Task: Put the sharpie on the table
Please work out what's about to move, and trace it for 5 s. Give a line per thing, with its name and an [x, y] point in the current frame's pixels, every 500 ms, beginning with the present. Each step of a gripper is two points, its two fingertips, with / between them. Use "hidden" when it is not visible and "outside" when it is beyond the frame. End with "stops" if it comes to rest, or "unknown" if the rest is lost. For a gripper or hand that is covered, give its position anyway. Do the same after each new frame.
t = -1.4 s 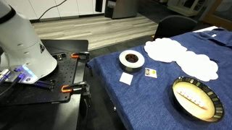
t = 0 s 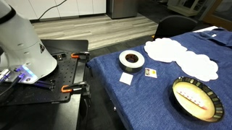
gripper: [158, 0]/outside [187, 12]/[183, 1] [196, 40]/[200, 25] [196, 47]/[201, 32] [201, 54]/[209, 38] [204, 73]/[214, 60] [199, 87]/[209, 75] [192, 93]/[201, 82] [189, 101]/[198, 90] [190, 104]/[198, 93] [191, 105]/[198, 94]

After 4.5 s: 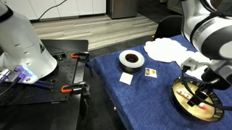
white marker with pink cap: [192, 100] [192, 100] [192, 99] [203, 83] [215, 65] [197, 49] [182, 40] [175, 47] [169, 55] [163, 61] [163, 61]
gripper: [190, 104]/[198, 93] [191, 105]/[198, 94] [191, 103]/[194, 98] [203, 99]/[204, 96] [216, 69]/[217, 66] [197, 40]/[197, 38] [183, 43]/[183, 41] [176, 52]/[176, 50] [171, 55]/[170, 51] [179, 50]/[178, 42] [183, 32]/[181, 23]

